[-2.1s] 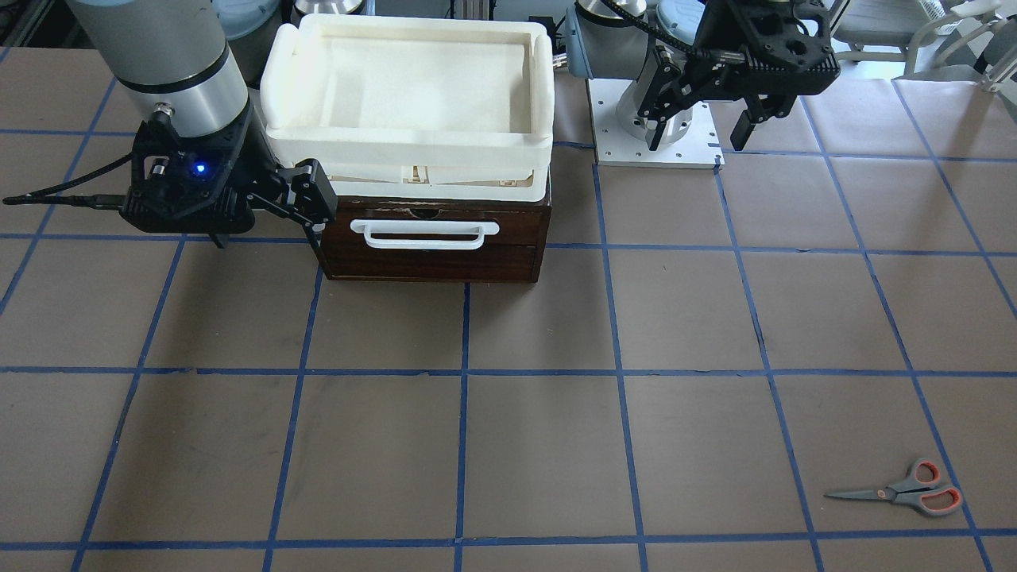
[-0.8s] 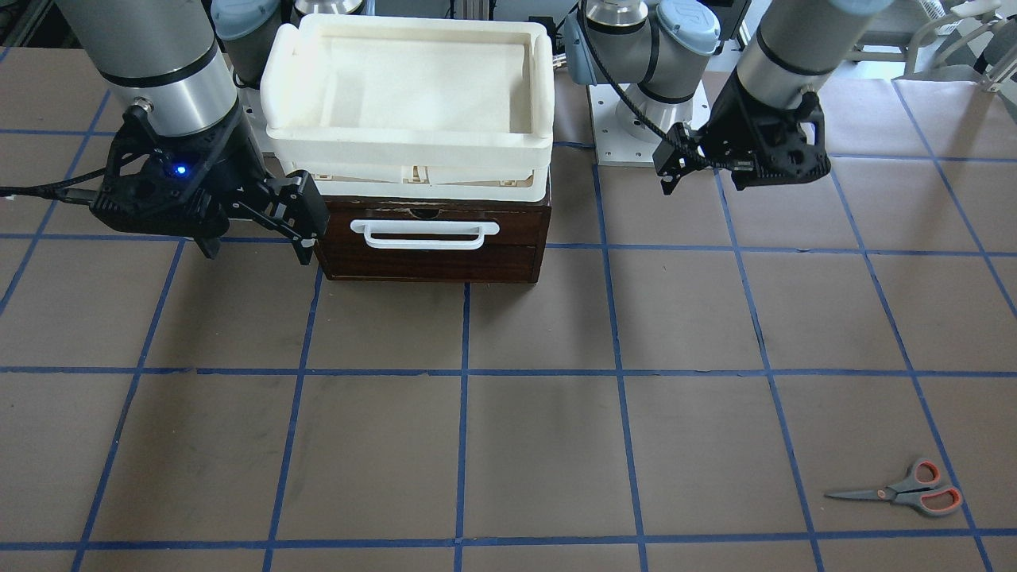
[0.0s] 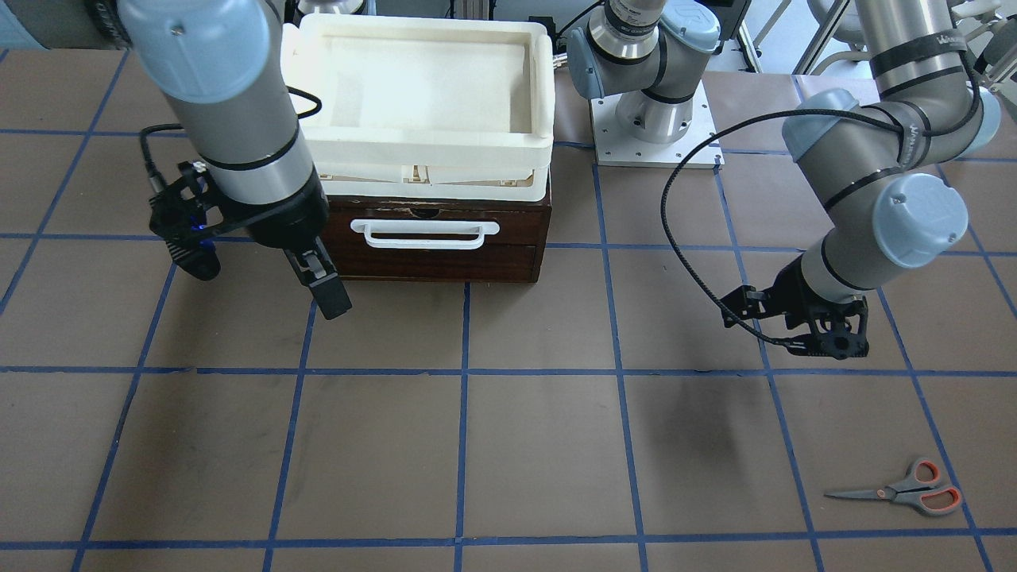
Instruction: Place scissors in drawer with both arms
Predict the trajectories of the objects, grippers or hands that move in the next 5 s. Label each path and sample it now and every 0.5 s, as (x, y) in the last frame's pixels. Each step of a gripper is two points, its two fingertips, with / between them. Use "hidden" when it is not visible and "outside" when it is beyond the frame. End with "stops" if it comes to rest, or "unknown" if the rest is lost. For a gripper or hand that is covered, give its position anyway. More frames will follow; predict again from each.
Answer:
robot's left gripper: (779, 320)/(723, 319) (863, 391)/(804, 373) (910, 459)/(855, 414) (911, 506)/(874, 447) (896, 515)/(874, 456) (902, 511)/(880, 454) (906, 510)/(882, 453) (903, 513)/(880, 457) (899, 512)/(878, 459) (895, 511)/(874, 459) (890, 506)/(874, 466)
robot's right gripper: (334, 313)/(301, 254) (387, 319)/(376, 255) (416, 307)/(412, 244) (429, 304)/(425, 242) (430, 293)/(425, 231) (429, 295)/(424, 234) (427, 289)/(423, 229) (426, 290)/(423, 230) (427, 291)/(423, 232) stops

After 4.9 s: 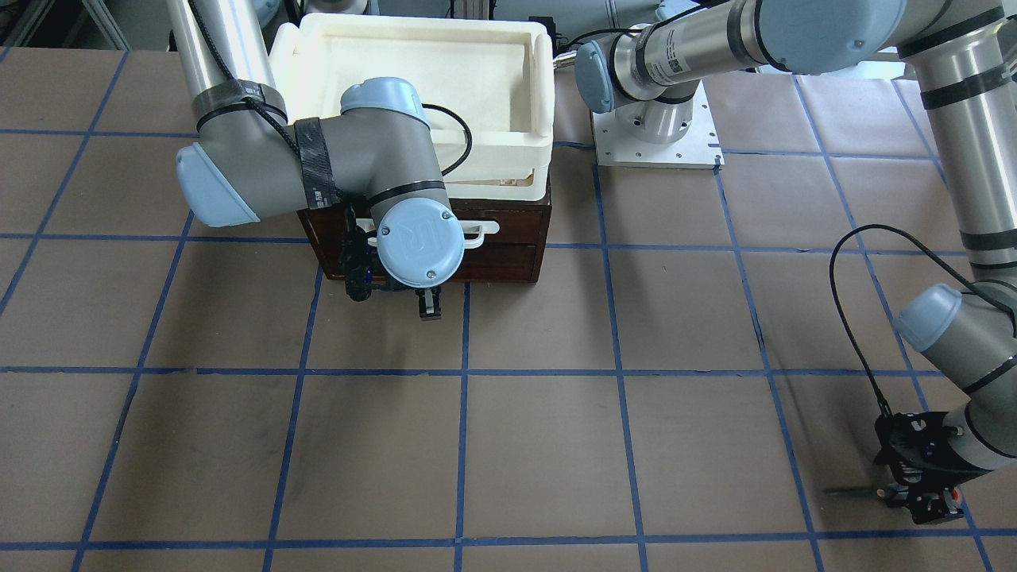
orange-handled scissors: (909, 491) (912, 480) (916, 468) (910, 446) (870, 382) (824, 309) (759, 212) (724, 165) (710, 157) (701, 155) (697, 156)
wooden drawer with white handle: (426, 186) (425, 194) (425, 202) (424, 210) (423, 221) (423, 230) (423, 237) (422, 244) (421, 251) (421, 259) (421, 265)
robot's left gripper: (892, 508)/(874, 463) (885, 498)/(876, 475) (890, 493)/(880, 471) (893, 470)/(881, 446) (867, 428)/(857, 403) (799, 330)/(794, 304) (723, 224)/(722, 199) (692, 181)/(691, 157) (688, 178)/(687, 154) (678, 178)/(676, 154) (676, 181)/(674, 157)
robot's right gripper: (428, 294)/(423, 236) (431, 313)/(426, 255) (437, 325)/(427, 266) (441, 338)/(426, 279) (443, 354)/(427, 295) (439, 366)/(422, 306) (442, 375)/(422, 315) (444, 388)/(423, 328) (441, 396)/(418, 336) (443, 405)/(420, 345) (443, 412)/(419, 352)

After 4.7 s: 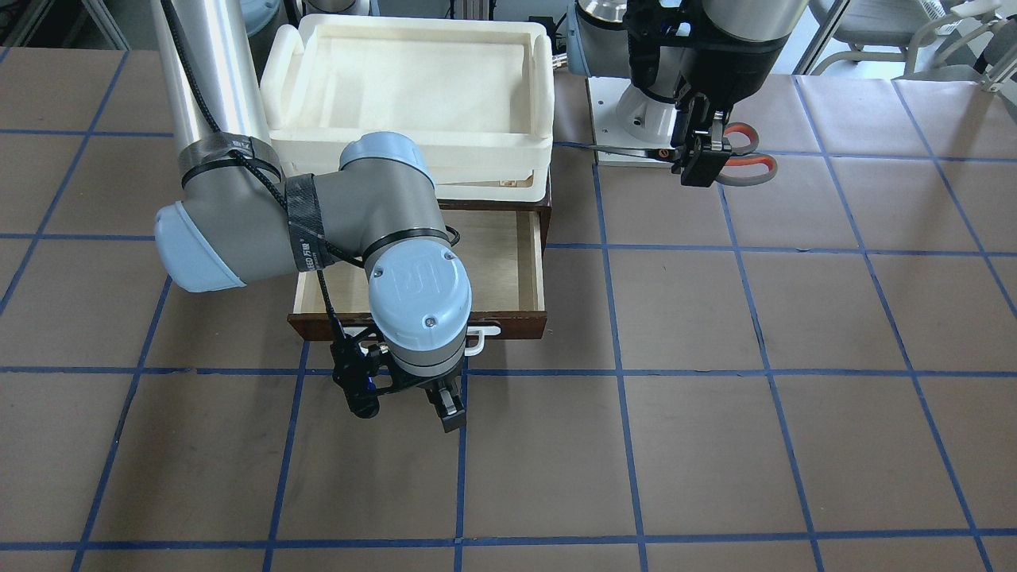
orange-handled scissors: (698, 156) (696, 157) (694, 159) (693, 163) (666, 179) (636, 196) (568, 225) (498, 253) (438, 277) (428, 280) (427, 285)
robot's left gripper: (677, 180)/(675, 156) (676, 182)/(673, 158) (675, 184)/(671, 160) (674, 187)/(669, 163) (667, 192)/(663, 168) (616, 218)/(614, 194) (522, 261)/(522, 238) (450, 289)/(452, 267) (424, 290)/(427, 268) (412, 285)/(416, 258) (412, 293)/(419, 235)
robot's right gripper: (444, 408)/(421, 347) (440, 418)/(417, 357) (441, 426)/(418, 365) (441, 428)/(417, 365) (423, 389)/(386, 328) (338, 357)/(271, 314) (292, 337)/(207, 316) (281, 301)/(187, 299) (269, 287)/(174, 291) (268, 281)/(172, 285) (273, 268)/(179, 271)

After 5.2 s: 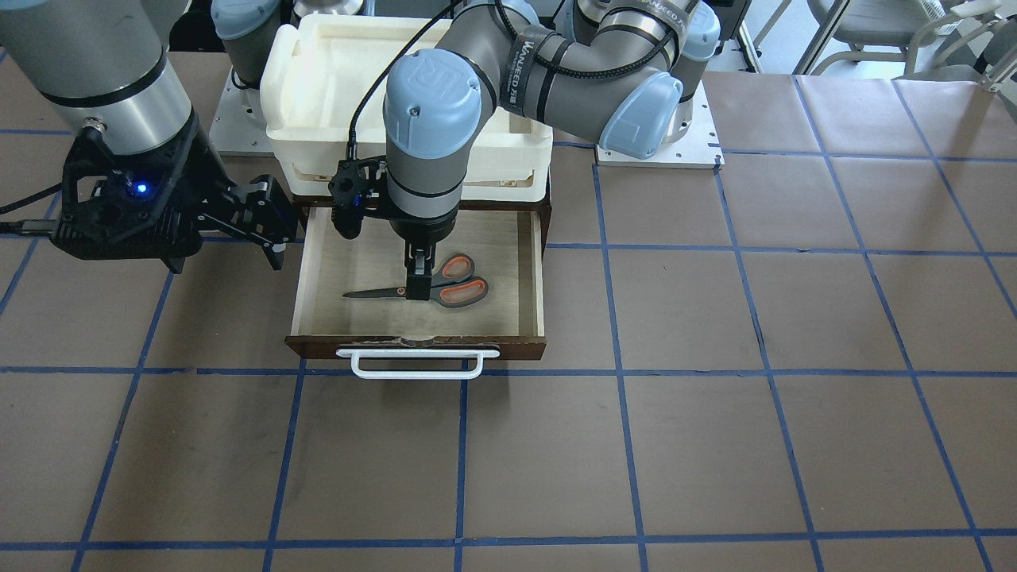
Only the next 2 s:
robot's left gripper: (416, 290)/(419, 231) (459, 270)/(424, 216) (573, 233)/(501, 198) (666, 158)/(584, 147) (727, 145)/(642, 143)
robot's right gripper: (276, 264)/(184, 267) (283, 258)/(194, 257) (280, 255)/(191, 252) (260, 256)/(169, 249) (265, 253)/(175, 244)

